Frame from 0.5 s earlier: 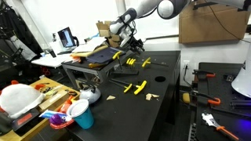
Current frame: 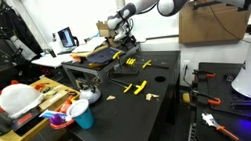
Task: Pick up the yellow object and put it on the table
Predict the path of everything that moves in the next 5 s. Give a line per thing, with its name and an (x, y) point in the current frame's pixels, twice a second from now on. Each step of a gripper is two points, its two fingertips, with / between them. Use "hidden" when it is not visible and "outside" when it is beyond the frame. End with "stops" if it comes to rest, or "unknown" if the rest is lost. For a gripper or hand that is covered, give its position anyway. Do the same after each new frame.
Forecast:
gripper: (136, 47)/(128, 50) (131, 42)/(123, 44) (127, 40)/(119, 41) (123, 42)/(114, 43) (122, 47)/(112, 47) (123, 50)/(114, 51) (123, 53)/(113, 53) (123, 53)/(113, 54) (123, 50)/(113, 51) (125, 45)/(114, 48) (126, 37)/(115, 42)

